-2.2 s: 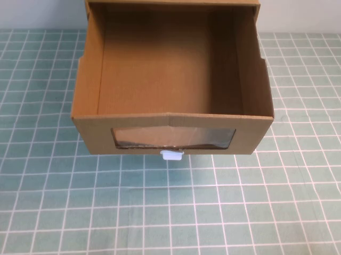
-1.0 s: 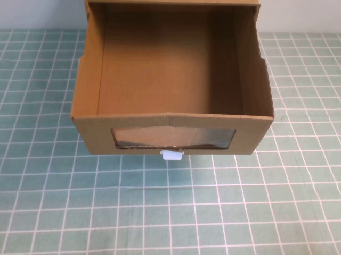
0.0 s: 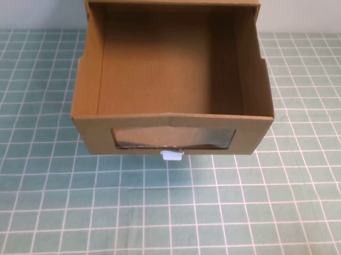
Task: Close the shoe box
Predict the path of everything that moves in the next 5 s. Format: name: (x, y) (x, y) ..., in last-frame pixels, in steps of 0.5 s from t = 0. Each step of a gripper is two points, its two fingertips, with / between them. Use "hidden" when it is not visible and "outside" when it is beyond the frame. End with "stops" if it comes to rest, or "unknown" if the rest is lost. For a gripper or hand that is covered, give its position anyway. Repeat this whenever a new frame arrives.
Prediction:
brown cardboard shoe box drawer: (172, 80) (172, 80) (172, 80) (172, 80) (172, 80) (172, 81) (172, 81) (172, 81) (173, 80) (173, 75) (173, 67)
right gripper: outside outside outside outside outside outside outside (290, 180)/(291, 172) (203, 145)/(205, 135) (179, 125)/(181, 114) (174, 94)/(176, 87)

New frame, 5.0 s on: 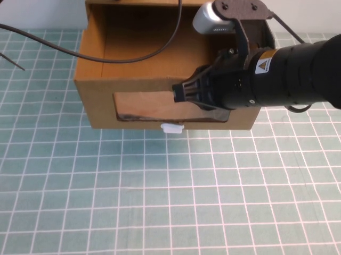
brown cardboard shoe box drawer: (173, 67) (173, 61) (173, 56) (172, 52) (171, 47) (171, 43) (171, 40) (172, 37) stops
left gripper: outside outside outside outside outside (141, 0)/(143, 2) outside outside outside (3, 210)/(9, 214) (6, 213)/(13, 217)
right gripper: (174, 94)/(176, 87) (181, 67)/(183, 59) (185, 43)/(188, 36) (181, 34)/(184, 28) (177, 25)/(180, 19) (185, 25)/(188, 19) (239, 59)/(241, 53) (293, 93)/(295, 86) outside outside outside

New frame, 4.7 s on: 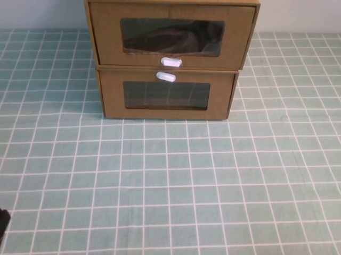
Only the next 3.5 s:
left gripper: (3, 210)/(9, 214) (8, 214)/(16, 219) (11, 217)/(20, 222) (11, 217)/(20, 222) (11, 217)/(20, 222) outside outside outside

